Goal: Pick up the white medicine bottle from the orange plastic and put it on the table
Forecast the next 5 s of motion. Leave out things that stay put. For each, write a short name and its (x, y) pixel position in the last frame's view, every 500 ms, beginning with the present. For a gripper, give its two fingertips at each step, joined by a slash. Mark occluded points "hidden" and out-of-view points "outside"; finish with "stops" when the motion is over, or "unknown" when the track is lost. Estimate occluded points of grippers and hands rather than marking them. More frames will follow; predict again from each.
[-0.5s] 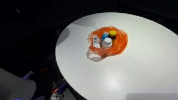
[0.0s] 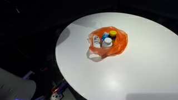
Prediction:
white medicine bottle: (107, 46) (107, 46) (107, 46) (107, 46) (107, 46) (107, 46) (107, 46) (105, 43) (100, 36) (95, 30) (89, 26)
black robot gripper: outside outside outside outside outside (100, 15)/(114, 22) (102, 31)/(115, 38) (100, 34)/(112, 41) (96, 28)/(106, 33) (92, 22)/(99, 25) (86, 19)/(92, 21)

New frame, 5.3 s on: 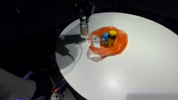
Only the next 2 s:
white medicine bottle: (84, 28) (83, 30) (85, 33) stops
black robot gripper: (81, 21)/(87, 22) (80, 23)/(86, 25) (82, 27)/(88, 28) (78, 23)/(87, 25) (76, 21)/(87, 23)

